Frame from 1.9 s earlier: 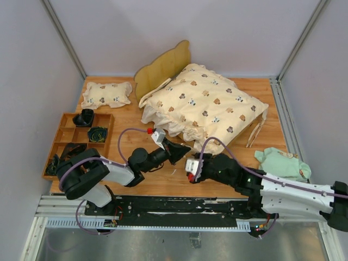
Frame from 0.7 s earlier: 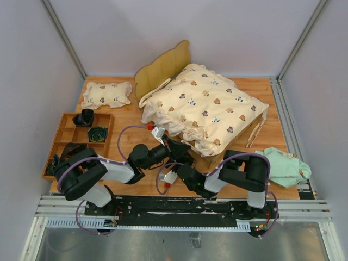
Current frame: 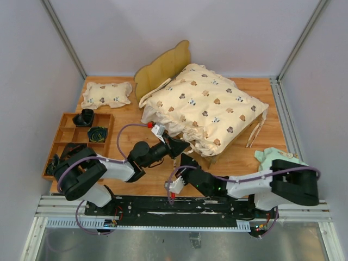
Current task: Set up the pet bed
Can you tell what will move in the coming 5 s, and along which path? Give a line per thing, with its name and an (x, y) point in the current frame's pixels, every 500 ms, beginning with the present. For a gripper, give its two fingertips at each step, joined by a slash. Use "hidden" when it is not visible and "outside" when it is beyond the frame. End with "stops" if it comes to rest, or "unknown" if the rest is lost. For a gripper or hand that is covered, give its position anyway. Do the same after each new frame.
robot's left gripper: (190, 143)/(190, 143) (186, 144)/(186, 144) (181, 160)/(181, 160) (179, 164)/(179, 164) (176, 164)/(179, 164) (173, 151)/(181, 155) (183, 155)/(190, 164) (194, 144)/(201, 153) (197, 148)/(201, 153) (195, 146)/(199, 150) (197, 151)/(197, 151)
robot's right gripper: (181, 154)/(181, 154) (192, 157)/(192, 156) (204, 162)/(205, 162) (209, 169)/(209, 169) (215, 171)/(215, 171) (210, 168)/(210, 168) (209, 169)/(209, 169) (208, 169)/(208, 169) (208, 169)/(208, 169) (208, 169)/(208, 169) (202, 169)/(211, 164)

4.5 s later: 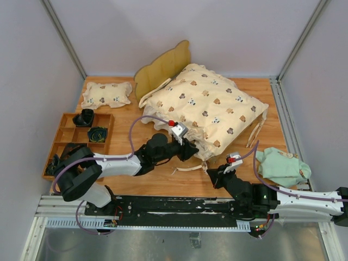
robot's left gripper: (196, 147)/(199, 150) (197, 151)/(197, 151) (197, 153)/(197, 153) (195, 153)/(196, 154) (198, 159)/(200, 161) (204, 160)/(206, 163) (206, 163)/(206, 163) (206, 160)/(206, 160) (203, 163)/(203, 163) stops
robot's right gripper: (207, 169)/(208, 169) (202, 169)/(211, 163) (197, 164)/(203, 159) (203, 162)/(203, 162) (212, 168)/(212, 168) (212, 168)/(213, 168) (213, 168)/(213, 168) (213, 170)/(213, 170) (210, 168)/(210, 168) (207, 165)/(207, 165) (209, 164)/(209, 164)

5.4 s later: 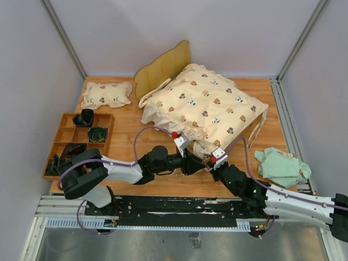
robot's left gripper: (202, 161)/(205, 165) (203, 155)/(207, 159) (206, 151)/(207, 152) (206, 152)/(206, 152) (206, 150)/(206, 150) (207, 151)/(207, 151) (206, 150)/(207, 151) (200, 147)/(205, 151) (189, 157)/(195, 166) (196, 165)/(196, 165) (192, 174)/(192, 174)
robot's right gripper: (208, 161)/(208, 161) (208, 160)/(208, 160) (208, 160)/(208, 160) (207, 164)/(212, 161) (205, 169)/(210, 166) (204, 158)/(208, 155) (205, 154)/(205, 154) (210, 154)/(210, 154) (211, 151)/(212, 151) (213, 150)/(213, 150) (234, 134)/(234, 134)

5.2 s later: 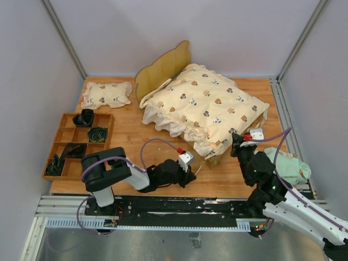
robot's left gripper: (196, 178)/(196, 178) (200, 177)/(200, 177) (189, 180)/(189, 180) (190, 185)/(190, 185) (181, 181)/(187, 186) (172, 164)/(183, 169) (174, 152)/(185, 156) (165, 129)/(177, 130) (140, 84)/(156, 83) (136, 64)/(151, 67) (154, 77)/(155, 78)
robot's right gripper: (234, 132)/(234, 132) (240, 125)/(240, 125) (236, 126)/(236, 126) (242, 121)/(242, 121) (225, 134)/(233, 131) (218, 137)/(225, 139) (220, 141)/(223, 142) (220, 166)/(220, 167) (228, 158)/(235, 164) (222, 148)/(231, 154) (226, 147)/(236, 151)

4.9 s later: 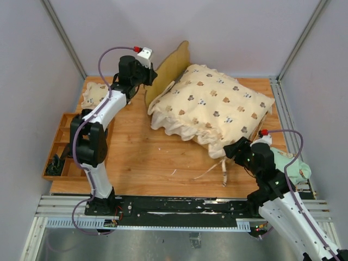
cream patterned mattress with ties: (210, 109) (201, 114) (195, 116) (196, 115) (196, 114) (200, 113) (202, 113) stops
wooden pet bed frame with headboard: (202, 105) (192, 110) (185, 114) stops
robot's left gripper: (154, 73)/(155, 74) (132, 98)/(133, 98) (135, 104)/(144, 105) (124, 115)/(139, 114) (119, 127)/(134, 125) (130, 124)/(143, 130) (150, 118)/(159, 127) (155, 116)/(163, 123) (166, 115)/(166, 115) (161, 120)/(161, 120) (149, 117)/(150, 117)
robot's right gripper: (225, 147)/(235, 151) (221, 147)/(230, 147) (196, 142)/(205, 133) (161, 161)/(159, 146) (151, 146)/(151, 146) (163, 107)/(163, 107) (172, 103)/(173, 103) stops

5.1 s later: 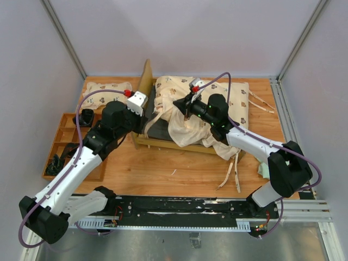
robot's left gripper: (147, 118)/(148, 118) (153, 124)/(159, 129) (151, 131)/(160, 141) (151, 132)/(158, 146) (152, 134)/(159, 148) (155, 138)/(160, 150) (157, 138)/(161, 149) (159, 136)/(159, 136) (155, 129)/(155, 129) (156, 137)/(156, 137) (161, 143)/(164, 144)

